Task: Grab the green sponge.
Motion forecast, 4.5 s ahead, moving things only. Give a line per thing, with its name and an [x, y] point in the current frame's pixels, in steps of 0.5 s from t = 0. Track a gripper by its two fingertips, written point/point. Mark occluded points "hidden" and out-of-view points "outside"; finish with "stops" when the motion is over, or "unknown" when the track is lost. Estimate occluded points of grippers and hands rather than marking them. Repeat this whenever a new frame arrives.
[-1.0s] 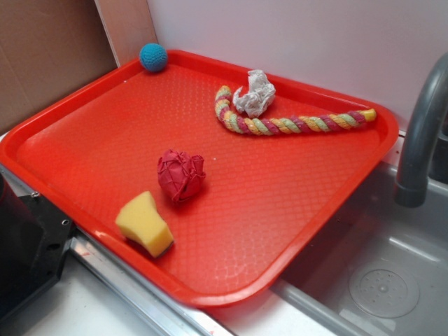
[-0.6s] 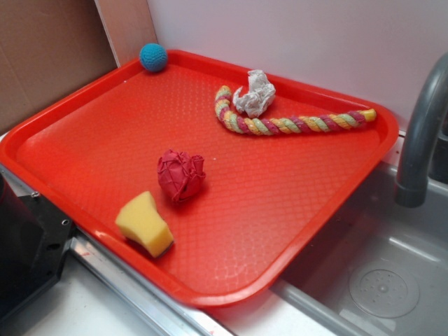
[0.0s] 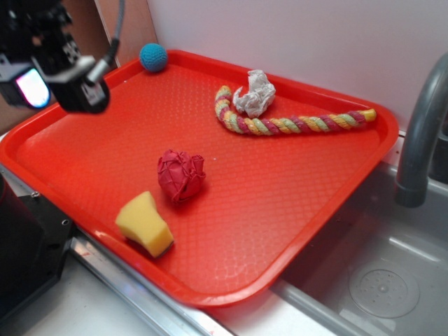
yellow sponge with green scouring pad: [144, 225] [144, 225] [144, 225] [144, 225] [144, 225] [140, 226] [143, 202] [147, 171] [130, 74] [105, 19]
crumpled red paper ball: [181, 176] [181, 176] [181, 176] [181, 176] [181, 176] [181, 176] [185, 172] [191, 167] [181, 177] [185, 173]
robot's right gripper: [53, 104]/[97, 106] [112, 172]/[159, 185] [135, 193]/[183, 207] [132, 190]/[178, 206] [132, 197]/[179, 211] [133, 218]/[180, 234] [143, 222]/[174, 232] [161, 191]/[182, 201] [154, 73]/[168, 77] [126, 16]/[138, 18]

